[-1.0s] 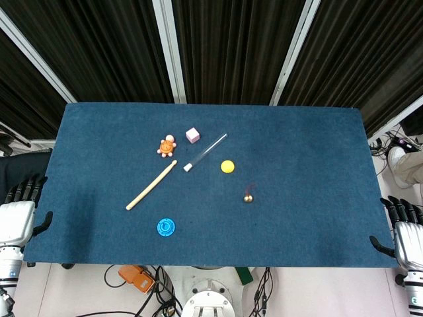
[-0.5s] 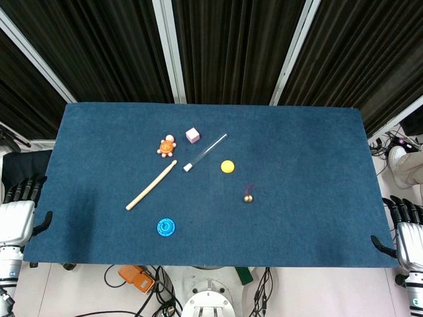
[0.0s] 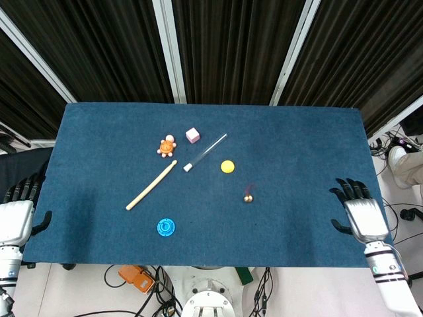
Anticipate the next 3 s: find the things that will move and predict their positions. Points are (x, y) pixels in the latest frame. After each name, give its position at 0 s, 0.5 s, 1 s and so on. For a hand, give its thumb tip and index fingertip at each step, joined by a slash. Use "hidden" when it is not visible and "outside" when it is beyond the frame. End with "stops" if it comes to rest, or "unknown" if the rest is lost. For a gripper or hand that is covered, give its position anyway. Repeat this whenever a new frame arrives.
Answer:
small brass bell with red string: (248, 197) (248, 197) (248, 197) (248, 197) (248, 197) (247, 196) (249, 178)
right robot hand: (332, 221)/(330, 190) (278, 208)/(271, 186) (264, 207)/(256, 188) (257, 205)/(251, 189) (251, 204)/(246, 192) (248, 201)/(245, 190) (249, 183)/(248, 172)

